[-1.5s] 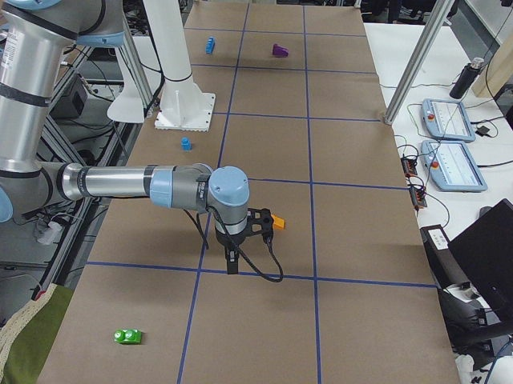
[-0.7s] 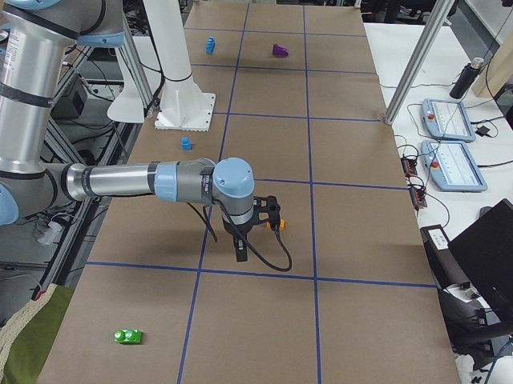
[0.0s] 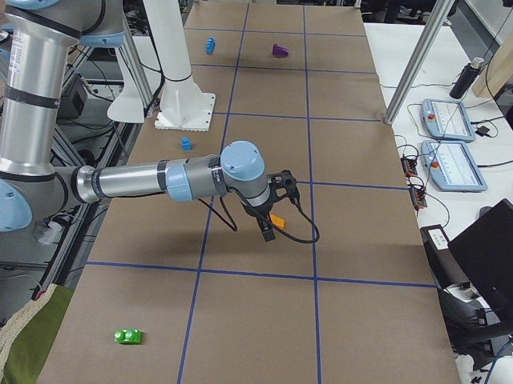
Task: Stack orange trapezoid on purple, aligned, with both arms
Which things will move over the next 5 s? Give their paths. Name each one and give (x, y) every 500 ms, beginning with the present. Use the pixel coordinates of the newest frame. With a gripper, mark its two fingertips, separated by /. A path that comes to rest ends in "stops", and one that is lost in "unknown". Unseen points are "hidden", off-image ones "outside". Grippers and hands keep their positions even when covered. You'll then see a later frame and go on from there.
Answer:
purple trapezoid block: (280, 51) (280, 51) (280, 51) (280, 51) (280, 51) (280, 51) (280, 52) (279, 62) (278, 78) (276, 94) (275, 104)
robot's left gripper: outside (291, 1)/(287, 6) (287, 24)/(286, 29) (282, 39)/(281, 46) (279, 45)/(277, 52) (276, 50)/(275, 54) (276, 51)/(275, 54) (281, 51)/(280, 54) (283, 63)/(282, 67) (271, 89)/(271, 93) (269, 106)/(269, 111)
robot's right gripper: (262, 209)/(270, 235) (265, 192)/(273, 218) stops

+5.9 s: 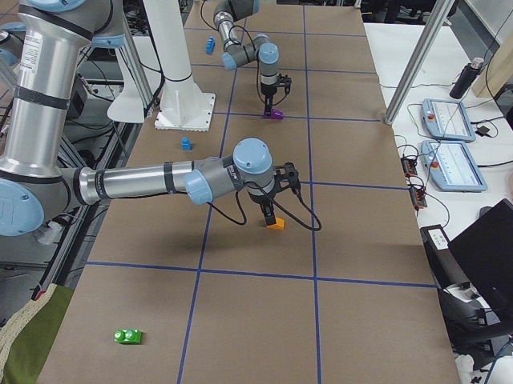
orange trapezoid block: (276, 223) (276, 223) (276, 223) (276, 223) (276, 223) (276, 223) (276, 223) (276, 223) (276, 222) (279, 190) (282, 156)
robot's left gripper: (269, 111)/(268, 116) (271, 104)/(269, 115) (279, 71)/(274, 81) (293, 30)/(285, 38) (297, 19)/(288, 26) (297, 19)/(288, 26) (297, 19)/(289, 27) (297, 19)/(289, 27) (297, 19)/(289, 27) (297, 19)/(289, 27) (297, 14)/(290, 22)
robot's right gripper: (264, 194)/(271, 219) (264, 194)/(271, 219) (265, 193)/(271, 218) (266, 190)/(269, 213) (270, 200)/(270, 222) (275, 208)/(276, 228) (273, 212)/(273, 230) (273, 213)/(272, 227) (273, 215)/(273, 226) (276, 210)/(276, 217) (286, 173)/(287, 180)

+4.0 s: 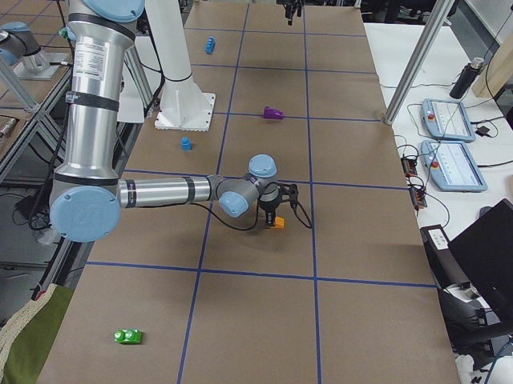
orange trapezoid block: (276, 222) (279, 189) (282, 156) (284, 123) (278, 102) (274, 101) (270, 103) stops
robot's left gripper: (297, 19)/(289, 27) (297, 19)/(289, 27) (297, 14)/(290, 22) (298, 7)/(291, 15) outside/(290, 3) stops
robot's right gripper: (273, 215)/(273, 226) (276, 209)/(276, 217) (287, 172)/(287, 179) (283, 121)/(283, 127) (275, 98)/(275, 103) (270, 96)/(269, 101) (266, 100)/(266, 104) stops

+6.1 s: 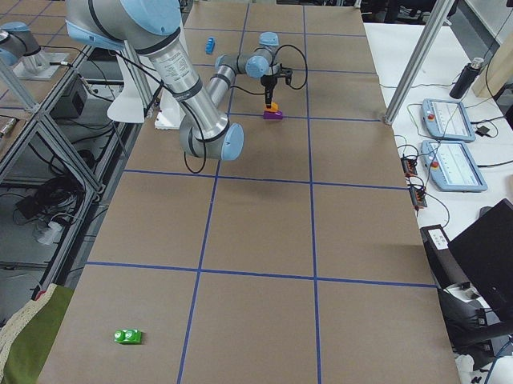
robot's right gripper: (269, 104)/(269, 109) (269, 105)/(269, 109) (270, 104)/(270, 109) (269, 105)/(269, 109) (269, 107)/(269, 111) (270, 106)/(270, 111) (270, 101)/(271, 113) (280, 92)/(280, 104) (304, 111)/(308, 125) (312, 152)/(319, 170) (293, 197)/(299, 219)

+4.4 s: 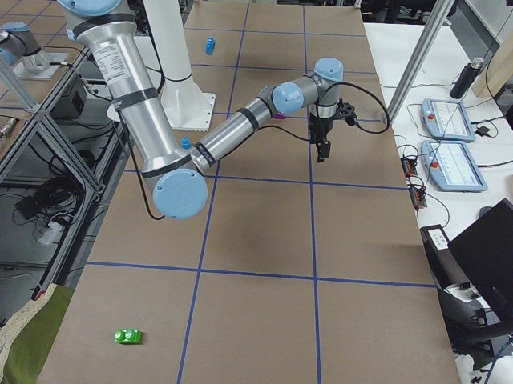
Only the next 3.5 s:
robot's right gripper: (312, 145)/(320, 162) (297, 190)/(304, 212) (277, 219)/(280, 243) (272, 225)/(274, 250) (267, 231)/(267, 256) (263, 237)/(263, 264) stops

